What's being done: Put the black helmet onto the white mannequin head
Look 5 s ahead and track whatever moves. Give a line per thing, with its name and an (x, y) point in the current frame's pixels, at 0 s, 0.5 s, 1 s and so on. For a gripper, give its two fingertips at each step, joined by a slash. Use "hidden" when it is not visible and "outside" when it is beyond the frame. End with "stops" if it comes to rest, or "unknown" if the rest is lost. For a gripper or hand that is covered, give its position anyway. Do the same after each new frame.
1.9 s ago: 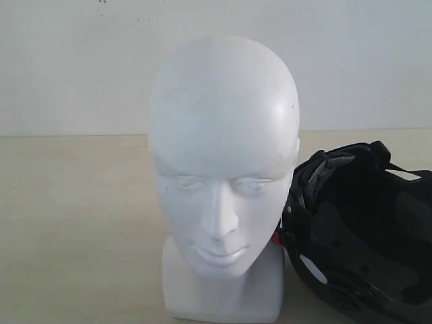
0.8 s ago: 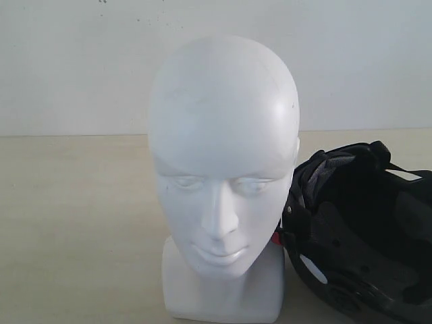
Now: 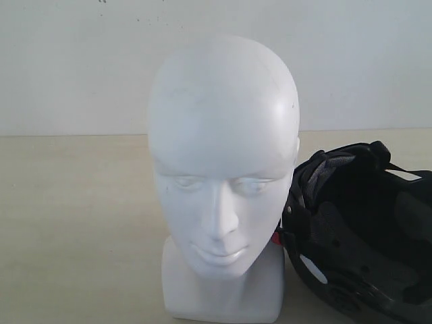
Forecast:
black helmet with tinted visor: (375, 238) (375, 238) (375, 238) (375, 238) (375, 238) (375, 238) (375, 237) (378, 235) (381, 238) (387, 214) (404, 137)
right gripper: outside outside outside outside (370, 265)/(356, 316) (357, 254)/(346, 309) (346, 245)/(337, 296) (340, 224)/(330, 261) (338, 187)/(325, 216) (352, 138)/(332, 164) (365, 84)/(343, 109)

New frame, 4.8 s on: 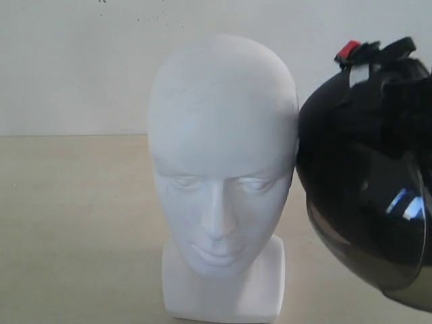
black helmet with tinted visor: (398, 172) (413, 84) (425, 14) hidden hidden hidden hidden hidden hidden hidden hidden

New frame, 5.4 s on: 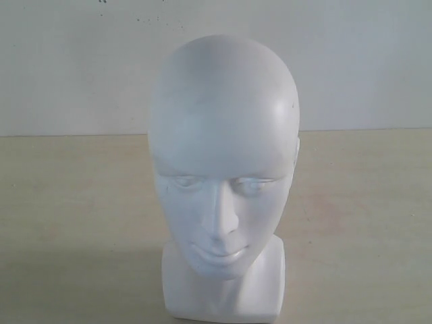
black helmet with tinted visor: hidden (118, 1) (115, 3) (124, 7) (133, 13) (142, 25) (157, 32) (165, 32) (175, 38) (177, 36) (182, 33)

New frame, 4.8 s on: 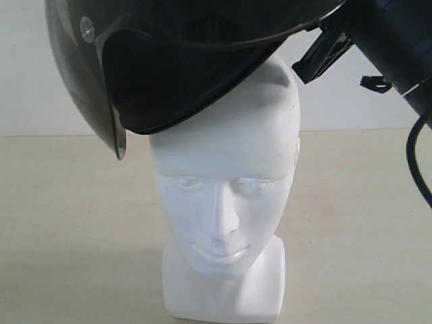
black helmet with tinted visor: (180, 32) (186, 33) (192, 34) (200, 38) (206, 42) (213, 50) (211, 58) (204, 73) (201, 84) (198, 91) (198, 91)
right gripper: outside outside (307, 0)/(290, 3) (315, 0)/(295, 14) (321, 0)/(299, 28) (327, 0)/(306, 51) (323, 2)/(305, 64) (304, 14)/(297, 78) (315, 64)/(313, 115) (331, 148)/(327, 157) (355, 133)/(348, 149)

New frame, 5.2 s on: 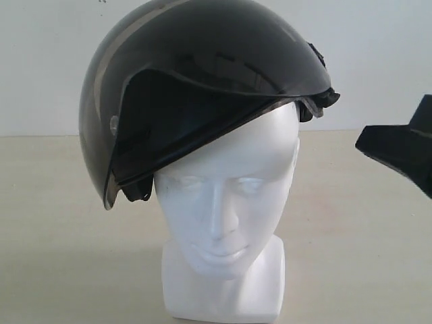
right gripper: (365, 127)/(356, 146) outside outside outside outside outside (363, 23)/(364, 37) (302, 4)/(302, 14) (279, 8)/(281, 20) (275, 11)/(282, 26) (275, 11)/(282, 26)
left gripper: outside outside outside outside (38, 180)/(36, 195) (68, 157)/(67, 171) (110, 138)/(110, 151) (127, 145)/(127, 158) (124, 137)/(124, 151) (116, 120)/(116, 133) (121, 148)/(120, 161)

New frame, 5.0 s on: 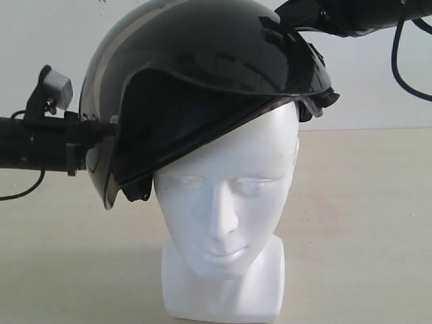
black helmet with tinted visor: (198, 91) (201, 90) (204, 90) (205, 91) (207, 94) (210, 101) (213, 116) (217, 122) (219, 124) stops
right gripper: (275, 11)/(282, 26) (277, 10)/(285, 26) (280, 10)/(287, 26) (280, 10)/(288, 26) (281, 12)/(289, 28) (286, 18)/(292, 33) (297, 27)/(305, 44) (303, 28)/(312, 47) (306, 28)/(315, 46) (323, 37)/(331, 54) (350, 52)/(357, 69)
left gripper: (120, 143)/(119, 156) (130, 157)/(129, 170) (140, 167)/(138, 180) (135, 154)/(133, 167) (129, 136)/(128, 148) (122, 115)/(121, 128) (121, 74)/(121, 88) (123, 59)/(122, 74) (123, 54)/(122, 72) (99, 42)/(98, 60) (54, 26)/(53, 40)

